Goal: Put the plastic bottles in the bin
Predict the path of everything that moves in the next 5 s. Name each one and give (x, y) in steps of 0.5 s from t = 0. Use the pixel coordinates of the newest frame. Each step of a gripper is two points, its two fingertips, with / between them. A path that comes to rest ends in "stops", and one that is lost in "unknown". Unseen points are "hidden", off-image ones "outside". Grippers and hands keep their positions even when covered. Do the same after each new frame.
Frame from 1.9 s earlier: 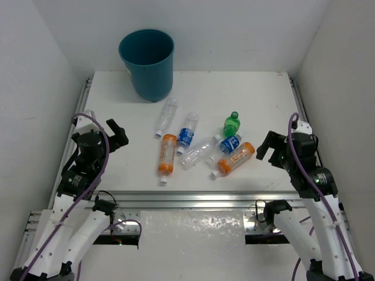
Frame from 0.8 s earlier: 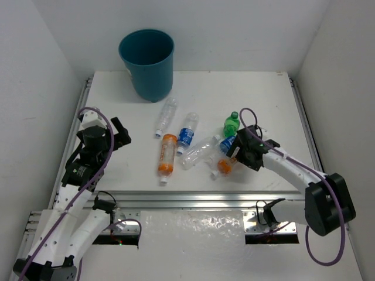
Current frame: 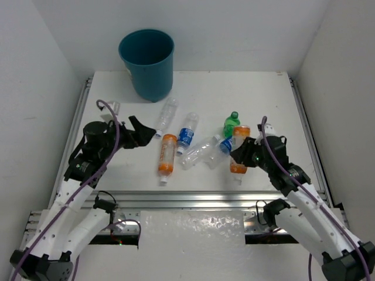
orange-label bottle: (239, 153) (216, 150) (217, 149) (151, 65) (133, 43) (154, 59) (154, 67) stops
blue-label bottle: (222, 150) (222, 150) (222, 150) (223, 150) (223, 150) (223, 150) (223, 150) (225, 150) (237, 160) (224, 148) (212, 142)
clear bottle: (199, 152) (199, 152) (199, 152) (199, 152) (199, 152) (199, 152) (199, 152) (195, 150) (203, 150) (208, 150) (206, 153)
robot's left gripper: (140, 133)/(157, 132) (198, 135)/(209, 145) (218, 140)/(220, 142) (141, 53)/(149, 49) (121, 31)/(128, 25) (113, 30)/(132, 18) (95, 93)/(116, 84) (114, 124)/(134, 118) (119, 122)/(138, 117) (179, 134)/(193, 141) (213, 144)/(224, 156)
robot's right gripper: (231, 153)/(238, 154) (210, 157)/(211, 152) (210, 161)/(210, 156) (226, 143)/(242, 133) (239, 145)/(258, 140) (226, 149)/(245, 150) (223, 149)/(241, 158) (218, 145)/(233, 155) (230, 160)/(237, 165) (223, 154)/(230, 153) (212, 170)/(214, 163)

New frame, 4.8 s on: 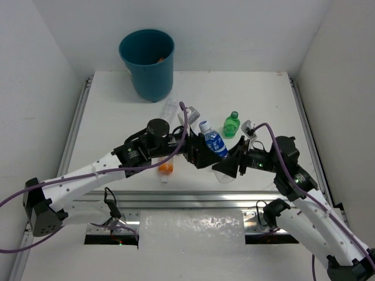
blue-label bottle: (217, 152) (203, 125) hidden (150, 68) hidden hidden hidden hidden hidden hidden hidden
clear bottle: (206, 152) (205, 153) (205, 153) (208, 153) (209, 152) (210, 149) (209, 145) (201, 144) (169, 78) (142, 46) (143, 62)
robot's left gripper: (211, 147)/(222, 159) (215, 138)/(221, 143) (114, 27)/(124, 21) (127, 36)/(147, 31) (93, 17)/(119, 7) (121, 102)/(140, 97) (179, 136)/(191, 142) (205, 143)/(207, 147) (159, 59)/(167, 57) (133, 32)/(152, 24) (110, 40)/(133, 30)
robot's right gripper: (213, 166)/(215, 159) (212, 171)/(217, 155) (223, 160)/(239, 151) (224, 163)/(240, 155) (212, 151)/(230, 148) (205, 162)/(214, 159) (209, 155)/(217, 152) (201, 168)/(204, 161) (217, 156)/(233, 147) (221, 159)/(239, 150) (205, 156)/(224, 151)

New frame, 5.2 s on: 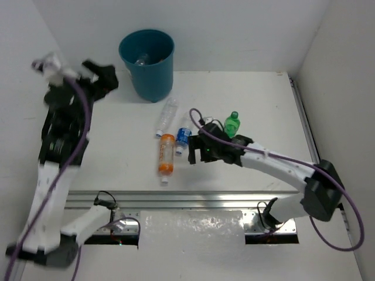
orange-label bottle: (166, 157) (167, 157) (167, 157) (169, 157) (169, 151) (170, 149) (148, 82) (146, 56) stops
blue-label bottle: (185, 132) (186, 132) (186, 132) (189, 133) (183, 132) (185, 132) (185, 133) (183, 133) (184, 133) (186, 133) (192, 136)
robot's left gripper: (96, 77)/(117, 66) (107, 128)/(128, 120) (106, 127)/(127, 119) (109, 127)/(130, 120) (144, 121)/(158, 124) (168, 132)/(174, 138) (155, 90)/(164, 89) (125, 25)/(136, 19) (117, 22)/(139, 12) (83, 31)/(108, 17) (103, 96)/(125, 89)
robot's right gripper: (190, 158)/(209, 155) (155, 160)/(175, 158) (162, 165)/(175, 164) (164, 167)/(176, 166) (167, 165)/(178, 159) (168, 168)/(177, 157) (182, 158)/(200, 144) (213, 155)/(234, 145) (208, 156)/(230, 147) (176, 122)/(196, 120) (184, 141)/(201, 140)

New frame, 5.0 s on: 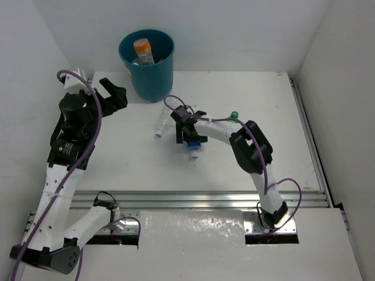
blue-label bottle: (192, 136) (195, 155) (190, 154) (187, 125) (144, 21) (152, 47) (154, 57) stops
clear bottle: (166, 117) (166, 117) (166, 117) (166, 117) (166, 117) (166, 117) (166, 117) (166, 117) (179, 125) (189, 134) (191, 138)
robot's left gripper: (103, 97)/(125, 89) (146, 126)/(161, 126) (184, 137)/(193, 145) (183, 112)/(190, 114) outside (134, 24)/(153, 17) (106, 20)/(129, 10) (101, 90)/(124, 81) (110, 109)/(134, 103) (162, 131)/(176, 134) (188, 135)/(191, 142)
robot's right gripper: (184, 141)/(201, 140) (188, 159)/(197, 157) (185, 163)/(189, 155) (191, 157)/(204, 143) (214, 148)/(234, 138) (212, 152)/(231, 142) (193, 150)/(212, 144) (152, 112)/(171, 113) (168, 126)/(177, 126) (186, 148)/(193, 141) (192, 161)/(195, 150)

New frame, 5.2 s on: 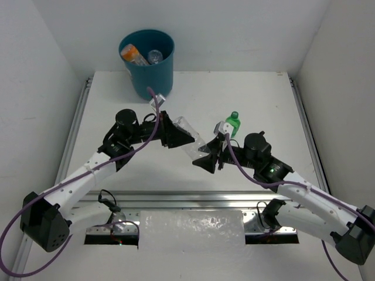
clear bottle: (192, 140) (157, 63) (132, 37) (135, 48) stops
green bottle: (231, 125) (231, 125) (231, 125) (231, 125) (231, 125) (232, 123) (230, 120) (220, 120) (209, 126) (208, 129) (197, 86)
robot's left gripper: (192, 135)/(194, 138) (121, 26)/(130, 21) (125, 38)/(144, 31) (90, 11)/(113, 0) (112, 97)/(131, 89) (121, 118)/(141, 114) (142, 122)/(160, 121) (181, 128)/(196, 137) (206, 123)/(214, 141) (212, 130)/(215, 138) (196, 82)/(205, 87)
robot's right gripper: (193, 161)/(197, 151) (206, 158)/(221, 143) (211, 161)/(226, 147) (213, 138)/(234, 134) (229, 113)/(245, 113) (231, 117)/(238, 117) (233, 113)/(239, 113) (224, 110)/(230, 110) (217, 120)/(221, 119) (216, 121)/(219, 120) (228, 119)/(248, 116)

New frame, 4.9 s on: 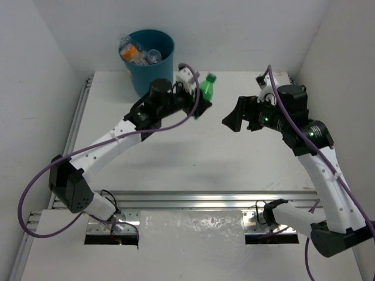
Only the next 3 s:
blue-label bottle: (154, 59) (154, 59) (153, 57) (159, 49) stops
green bottle: (204, 94) (145, 25) (141, 34) (152, 59) stops
robot's left gripper: (202, 95)/(210, 101) (143, 26)/(153, 23) (137, 25)/(146, 22) (135, 25)/(152, 22) (132, 29)/(153, 24) (99, 102)/(122, 93) (90, 133)/(112, 125)
robot's right gripper: (225, 120)/(243, 116) (234, 131)/(253, 128) (228, 135)/(246, 133) (226, 136)/(244, 133) (231, 133)/(250, 131) (249, 142)/(271, 139) (248, 153)/(270, 150)

